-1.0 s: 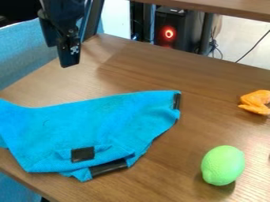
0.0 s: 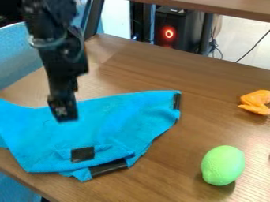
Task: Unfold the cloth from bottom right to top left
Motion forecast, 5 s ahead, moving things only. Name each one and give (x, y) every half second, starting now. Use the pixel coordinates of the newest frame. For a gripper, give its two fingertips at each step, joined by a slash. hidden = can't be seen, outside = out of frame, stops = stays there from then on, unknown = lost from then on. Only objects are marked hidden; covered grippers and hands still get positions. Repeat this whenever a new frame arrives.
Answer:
blue cloth with black tape: (87, 131) (87, 131) (87, 131) (87, 131) (87, 131) (88, 131) (89, 129) (88, 121) (85, 112) (86, 110) (86, 109)
black robot gripper: (67, 120)/(63, 95) (75, 143)/(71, 118) (77, 158)/(74, 134) (78, 165)/(76, 145) (80, 165)/(79, 153) (82, 158)/(82, 151) (84, 116)/(83, 111) (101, 79)/(97, 75) (101, 59)/(97, 56) (88, 53)/(84, 53) (84, 50)/(80, 50)

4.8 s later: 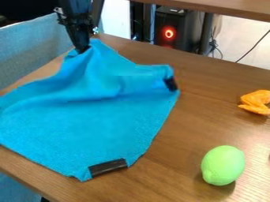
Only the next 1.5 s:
blue cloth with black tape: (86, 109) (85, 108) (84, 106) (82, 101)
black robot gripper: (85, 50)/(81, 50) (84, 49)/(80, 49) (80, 48)/(76, 48) (73, 45)/(69, 45)

